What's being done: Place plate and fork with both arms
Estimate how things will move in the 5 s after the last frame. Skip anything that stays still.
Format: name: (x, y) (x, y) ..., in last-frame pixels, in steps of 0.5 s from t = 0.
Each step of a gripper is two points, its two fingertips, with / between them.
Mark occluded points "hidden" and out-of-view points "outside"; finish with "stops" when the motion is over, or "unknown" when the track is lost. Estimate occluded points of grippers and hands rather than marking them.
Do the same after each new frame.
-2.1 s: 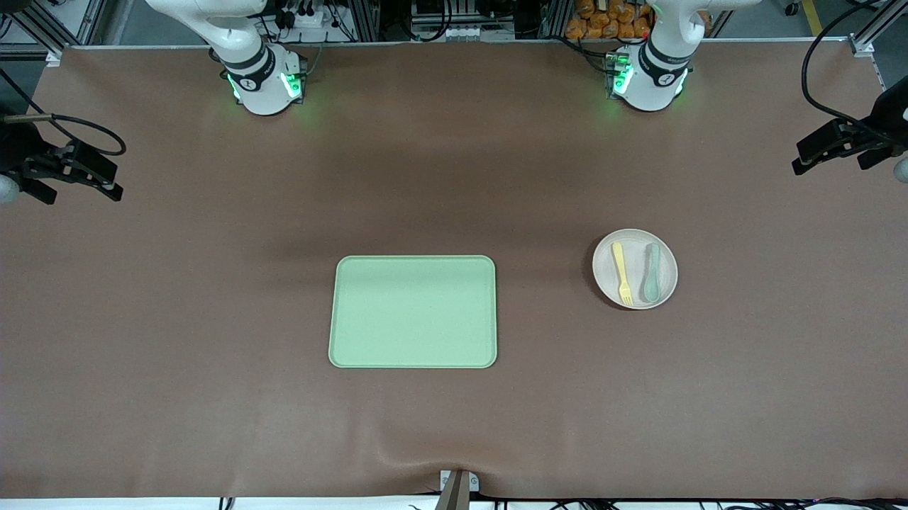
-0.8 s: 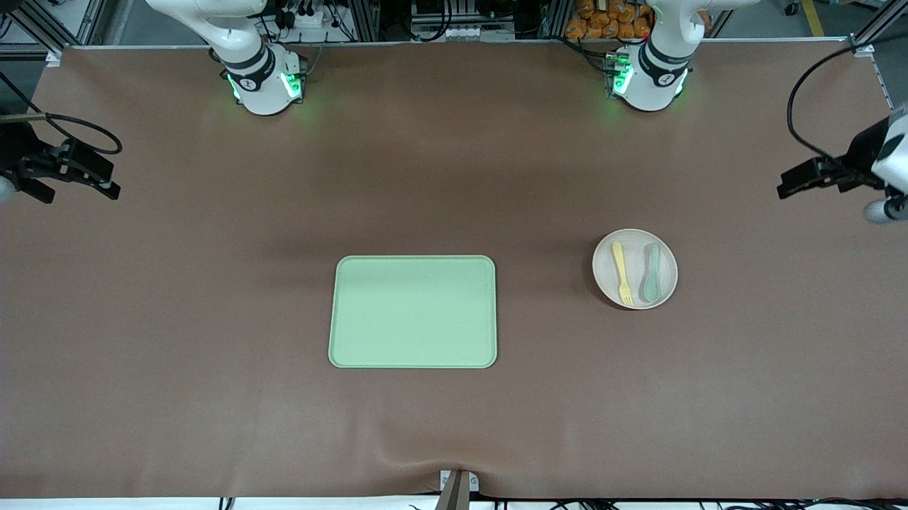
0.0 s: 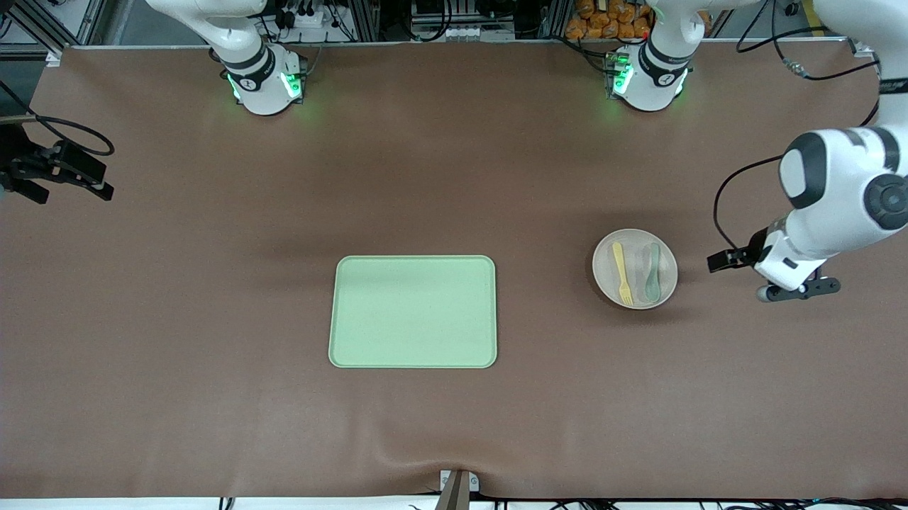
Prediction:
round beige plate: (634, 269) (634, 269) (634, 269) (634, 269) (634, 269) (625, 275) (596, 287) (537, 306) (476, 327) (452, 334) (439, 334)
yellow fork: (621, 273) (621, 273) (621, 273) (621, 273) (621, 273) (615, 281) (588, 295) (529, 314) (469, 335) (445, 343) (433, 343)
pale green spoon: (653, 273) (653, 273) (653, 273) (653, 273) (653, 273) (644, 277) (617, 287) (559, 305) (499, 324) (474, 330) (461, 330)
robot's left gripper: (710, 270)/(750, 263) (682, 275)/(709, 268) (676, 271)/(700, 264) (670, 269)/(690, 263) (666, 267)/(678, 263) (667, 264)/(669, 264) (629, 271)/(631, 271) (579, 289)/(580, 289) (507, 306)/(508, 305) (476, 312)/(477, 311) (470, 312)/(471, 311)

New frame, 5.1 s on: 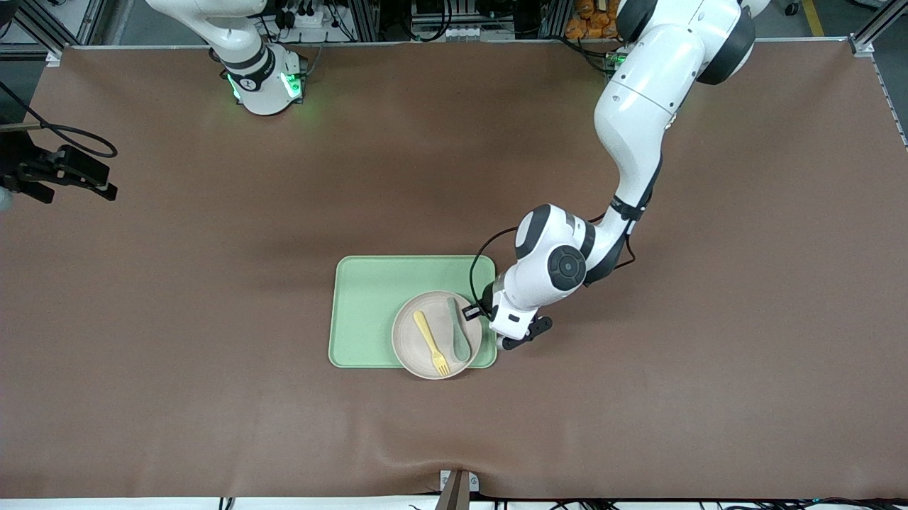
round beige plate: (437, 334) (434, 324) (440, 309) (445, 303) stops
yellow fork: (431, 343) (428, 332) (432, 316) (435, 308) stops
pale green spoon: (458, 330) (455, 322) (459, 311) stops
robot's left gripper: (470, 312)/(471, 311) (467, 309)/(469, 309) (477, 293)/(478, 293) (481, 293)/(485, 292) (473, 299)/(503, 297) (559, 304)/(605, 302) (688, 266)/(744, 259) (748, 212)/(805, 201) (759, 197)/(814, 189) (744, 196)/(799, 190) (741, 198)/(796, 192)
robot's right gripper: (53, 197)/(112, 194) (73, 200)/(130, 195) (114, 204)/(166, 197) (170, 226)/(220, 220) (211, 242)/(260, 238) (290, 275)/(338, 275) (363, 292)/(408, 293) (396, 296)/(437, 303) (414, 296)/(445, 301) (416, 301)/(444, 306) (421, 301)/(444, 306)

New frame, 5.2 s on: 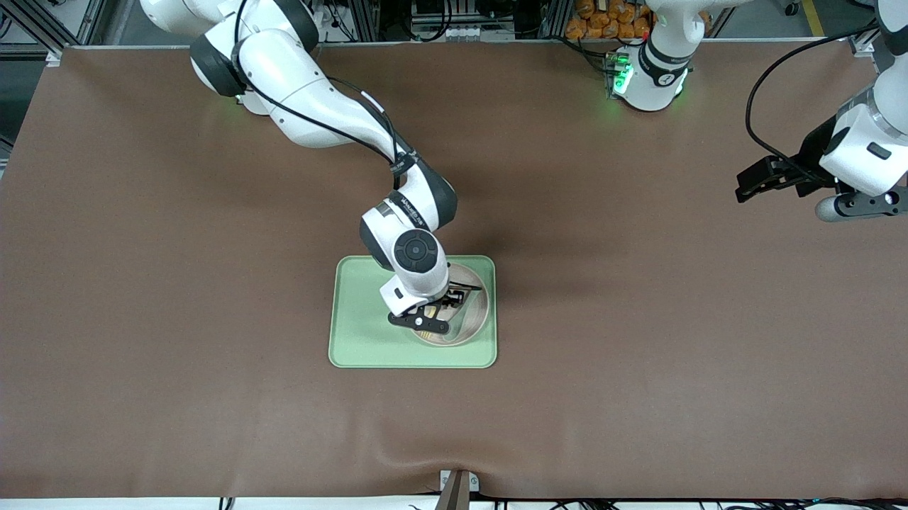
yellow fork: (436, 306) (436, 306) (427, 308) (407, 312) (388, 315) (377, 316) stops
robot's right gripper: (423, 301)/(444, 305) (428, 302)/(439, 304) (428, 299)/(434, 300) (399, 315)/(406, 316) (373, 320)/(380, 320) (372, 313)/(379, 313) (366, 311)/(382, 312) (334, 313)/(375, 319) (270, 305)/(311, 315) (216, 278)/(264, 284) (120, 220)/(177, 223)

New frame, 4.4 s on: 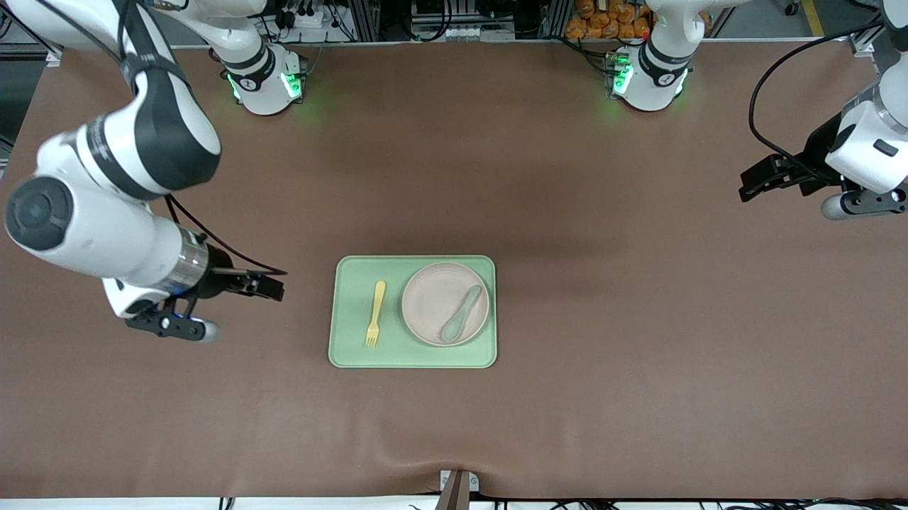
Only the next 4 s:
robot's left gripper: (743, 197)/(799, 191) (744, 197)/(799, 191) (746, 195)/(801, 188) (748, 191)/(804, 185) (750, 191)/(806, 185) (755, 190)/(812, 185) (756, 189)/(812, 185) (763, 184)/(820, 182) (768, 173)/(826, 170)
robot's right gripper: (232, 287)/(278, 295) (141, 235)/(196, 238) (107, 187)/(165, 191) (98, 190)/(155, 195) (45, 194)/(106, 195) stops

